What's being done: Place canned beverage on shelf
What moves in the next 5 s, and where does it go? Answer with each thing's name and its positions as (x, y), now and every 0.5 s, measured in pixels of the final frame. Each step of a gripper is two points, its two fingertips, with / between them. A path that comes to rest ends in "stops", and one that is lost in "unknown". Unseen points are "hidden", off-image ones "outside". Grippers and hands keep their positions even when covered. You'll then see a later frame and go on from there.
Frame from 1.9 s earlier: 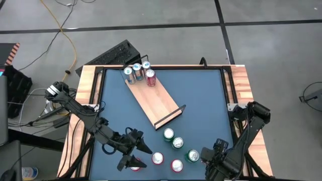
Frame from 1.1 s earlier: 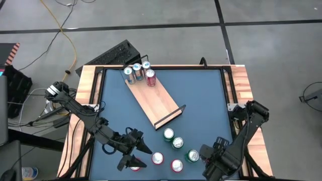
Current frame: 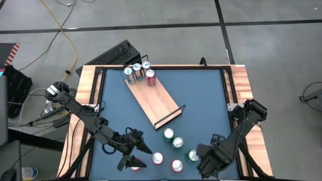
dark pink soda can: hidden hidden (210, 159) (210, 159) (210, 159) hidden hidden (184, 132) (172, 112) (165, 85) hidden
robot's left gripper: (152, 154)/(147, 167) (152, 155)/(147, 167) (152, 154)/(147, 167) (151, 154)/(146, 167) (151, 154)/(146, 167) (150, 154)/(146, 166) (149, 156)/(145, 168) (146, 152)/(141, 164) (135, 126)/(134, 138) (130, 113)/(131, 125) (131, 102)/(135, 113)
robot's right gripper: (212, 163)/(216, 147) (211, 162)/(216, 147) (218, 165)/(224, 151) (209, 162)/(214, 148) (209, 164)/(214, 150) (211, 163)/(214, 154) (206, 160)/(209, 150) (193, 145)/(197, 135) (172, 109)/(176, 101) (167, 86)/(173, 81) (162, 92)/(168, 86)

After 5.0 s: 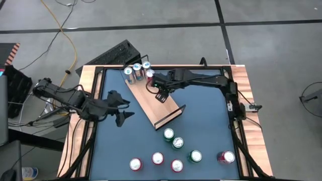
dark pink soda can: hidden hidden hidden hidden (162, 95) (162, 95) (162, 95) (162, 96) (162, 96) (159, 97) (148, 99)
robot's left gripper: (131, 102)/(135, 113) (132, 94)/(138, 102) (132, 92)/(139, 99) (132, 92)/(139, 100) (135, 91)/(141, 99) (150, 86)/(153, 97) (168, 82)/(168, 94) (166, 85)/(164, 96) (165, 88)/(164, 98) (164, 90)/(162, 99) (153, 94)/(147, 103)
robot's right gripper: (162, 92)/(168, 86) (162, 92)/(167, 85) (162, 93)/(166, 86) (160, 97)/(164, 89) (157, 94)/(163, 83) (176, 81)/(183, 68) (187, 81)/(194, 68) (187, 83)/(194, 70) stops

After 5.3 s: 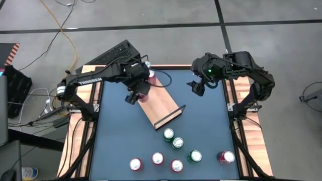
dark pink soda can: (143, 95) (142, 91) (142, 89) (142, 87) (141, 86) hidden hidden hidden hidden (141, 83) (141, 83)
robot's left gripper: (147, 88)/(143, 97) (146, 85)/(142, 94) (145, 83)/(141, 92) (144, 78)/(140, 87) (145, 80)/(140, 90) (145, 79)/(139, 88) (144, 77)/(137, 85) (145, 77)/(138, 85) (138, 75)/(139, 87) (133, 86)/(135, 88) (135, 85)/(135, 85)

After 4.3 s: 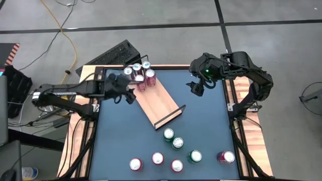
robot's left gripper: (129, 82)/(135, 88) (135, 87)/(135, 87) (136, 85)/(136, 85) (137, 82)/(137, 82) (139, 82)/(139, 82) (139, 82)/(139, 82) (141, 103)/(141, 106) (138, 109)/(134, 117) (139, 107)/(135, 115) (139, 101)/(137, 110) (139, 99)/(138, 107)
robot's right gripper: (187, 83)/(192, 69) (187, 82)/(192, 68) (186, 82)/(192, 68) (186, 82)/(192, 68) (186, 82)/(192, 68) (186, 83)/(192, 69) (187, 99)/(188, 85) (195, 134)/(199, 119) (219, 160)/(228, 147) (230, 164)/(239, 150) (230, 153)/(237, 140)

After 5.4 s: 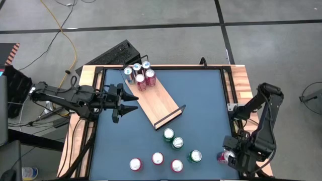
dark pink soda can: (226, 157) (226, 157) (226, 157) (226, 157) (226, 157) (226, 157) (221, 152) (215, 146) (210, 139) (204, 129) (189, 110)
robot's right gripper: (230, 159)/(235, 144) (230, 161)/(234, 147) (228, 162)/(232, 147) (228, 163)/(231, 149) (228, 163)/(230, 152) (225, 162)/(228, 152) (221, 158)/(225, 151) (213, 151)/(218, 145) (208, 143)/(214, 139) (204, 128)/(211, 125) (193, 112)/(199, 107)

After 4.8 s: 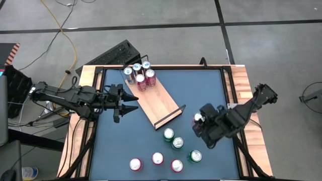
dark pink soda can: (197, 119) (178, 97) (155, 86) (149, 91) (144, 96) stops
robot's left gripper: (139, 99)/(139, 107) (139, 99)/(139, 107) (137, 97)/(138, 105) (127, 90)/(129, 96) (128, 91)/(130, 98) (129, 92)/(131, 99) (128, 91)/(131, 98) (141, 95)/(143, 101) (146, 92)/(150, 103) (147, 88)/(150, 99) (144, 90)/(147, 100)
robot's right gripper: (196, 119)/(203, 115) (182, 96)/(187, 91) (154, 86)/(159, 80) (142, 90)/(147, 84) (141, 93)/(145, 88) (141, 95)/(145, 89) (142, 93)/(147, 85) (159, 76)/(165, 65) (177, 71)/(183, 60) (179, 74)/(184, 63) (179, 75)/(184, 64)

